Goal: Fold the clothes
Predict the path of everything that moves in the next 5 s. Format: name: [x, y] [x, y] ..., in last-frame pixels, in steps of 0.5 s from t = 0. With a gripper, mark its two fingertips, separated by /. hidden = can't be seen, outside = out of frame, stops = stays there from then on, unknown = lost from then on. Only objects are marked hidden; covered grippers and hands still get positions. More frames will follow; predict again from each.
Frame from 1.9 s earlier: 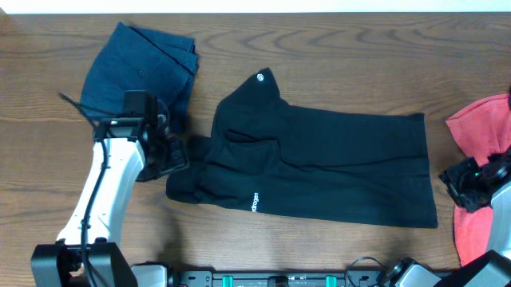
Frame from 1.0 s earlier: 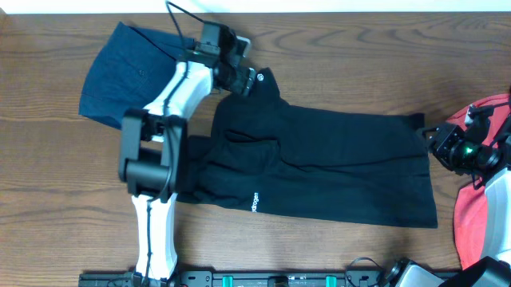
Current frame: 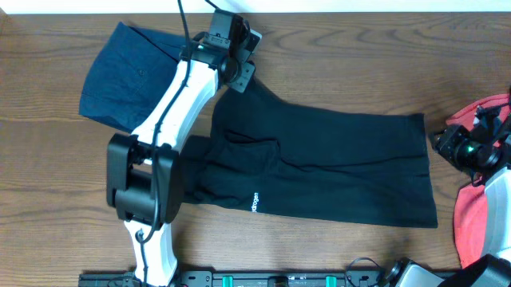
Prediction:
robot's left gripper: [238, 73]/[239, 74] [233, 126]/[234, 126] [234, 132]/[235, 132] stops
robot's right gripper: [431, 134]/[441, 143] [426, 115]/[435, 123] [413, 109]/[425, 118] [412, 116]/[412, 116] [442, 116]/[442, 116] [415, 110]/[429, 125] [417, 120]/[421, 125] [431, 124]/[431, 124] [432, 107]/[446, 122] [414, 108]/[424, 119] [421, 120]/[421, 120]

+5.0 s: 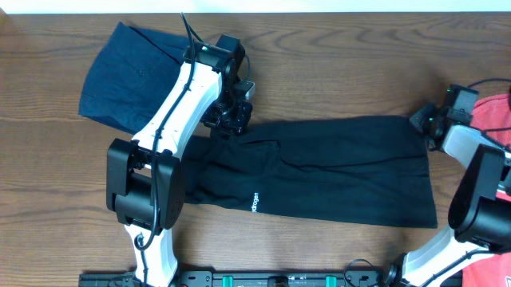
black t-shirt: [315, 168] [315, 173] [312, 180] stops
robot's left gripper: [234, 134]/[235, 134] [233, 135]/[233, 135] [225, 149]/[226, 149] [215, 177]/[216, 177] [207, 185]/[217, 188] [203, 181]/[224, 187] [212, 165]/[232, 170] [215, 175]/[216, 175] [210, 172]/[222, 175] stops
robot's right gripper: [421, 120]/[421, 120] [441, 122]/[441, 122] [443, 140]/[443, 140] [448, 169]/[448, 169] [454, 174]/[454, 174] [455, 183]/[463, 193] [434, 162]/[445, 176] [435, 162]/[449, 178] [423, 181]/[433, 192] [427, 187]/[438, 199] [433, 192]/[433, 192]

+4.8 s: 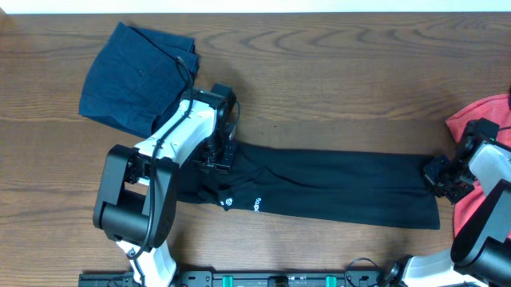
robot's left gripper: [209, 172]/[223, 175] [208, 171]/[222, 175] [208, 171]/[222, 175] [208, 171]/[222, 175] [208, 171]/[222, 175] [205, 165]/[206, 165] [199, 164]/[218, 166] [205, 161]/[226, 162] [214, 175]/[215, 175] [202, 161]/[203, 161] [196, 156]/[204, 157]
robot's right gripper: [431, 190]/[431, 190] [441, 183]/[448, 193] [435, 188]/[446, 203] [443, 193]/[448, 202] [443, 201]/[443, 201] [453, 208]/[453, 208] [454, 210]/[458, 217] [453, 208]/[459, 217] [453, 206]/[458, 216] [452, 205]/[458, 215] [437, 191]/[440, 195]

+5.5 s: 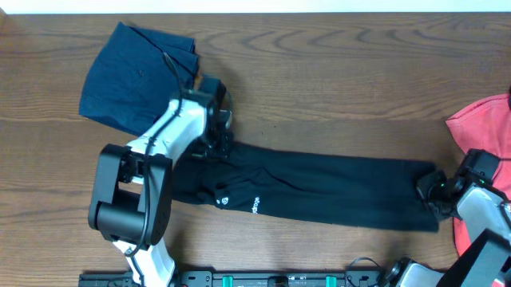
black t-shirt: [305, 187] [306, 152] [306, 148] [307, 148] [307, 148] [307, 148] [315, 151] [318, 151] [305, 151] stops
robot's left gripper: [217, 159]/[218, 160] [218, 132]/[219, 132] [204, 131]/[218, 132] [187, 129]/[216, 131] stops
robot's right gripper: [420, 194]/[420, 194] [416, 144]/[416, 145] [420, 141]/[423, 151] [454, 123]/[471, 137] [424, 151]/[438, 161] [412, 148]/[420, 152] [430, 159]/[430, 159] [429, 148]/[429, 148] [392, 143]/[392, 143] [382, 142]/[392, 144] [403, 138]/[409, 141]

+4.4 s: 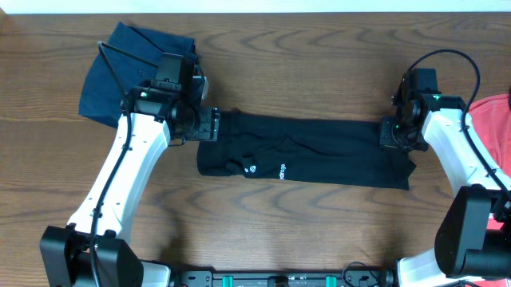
black t-shirt: [304, 151] [304, 151] [304, 151] [304, 151] [304, 151] [304, 151] [304, 151] [316, 152] [326, 153] [314, 153] [306, 152]
robot's right gripper: [388, 143]/[391, 143] [391, 137]/[403, 141] [386, 135]/[396, 139] [381, 144]/[393, 149] [356, 155]/[365, 158] [399, 135]/[417, 144] [392, 147]/[403, 156] [403, 156]/[403, 156] [417, 153]/[417, 153] [380, 147]/[380, 147] [342, 149]/[353, 152]

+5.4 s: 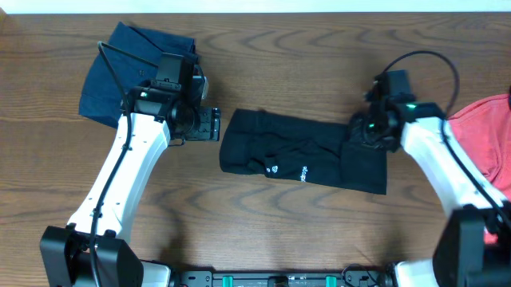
black t-shirt: [304, 152] [304, 152] [304, 152] [304, 152] [303, 151] [303, 151] [322, 153] [293, 153] [263, 154] [276, 156] [283, 157]
robot's left gripper: [186, 127]/[216, 130] [186, 127]/[216, 130] [195, 135]/[224, 136] [212, 145]/[240, 149] [216, 143]/[250, 145] [226, 143]/[256, 141] [263, 155]/[269, 154] [232, 165]/[233, 165] [235, 134]/[236, 134] [291, 152]/[296, 153] [297, 167]/[311, 169]
robot's right gripper: [348, 136]/[360, 139] [341, 170]/[341, 170] [357, 132]/[358, 132] [336, 131]/[336, 131] [359, 109]/[374, 116] [360, 119]/[377, 123] [360, 120]/[376, 124] [360, 120]/[376, 125] [361, 119]/[379, 124] [367, 125]/[385, 130] [364, 125]/[388, 131]

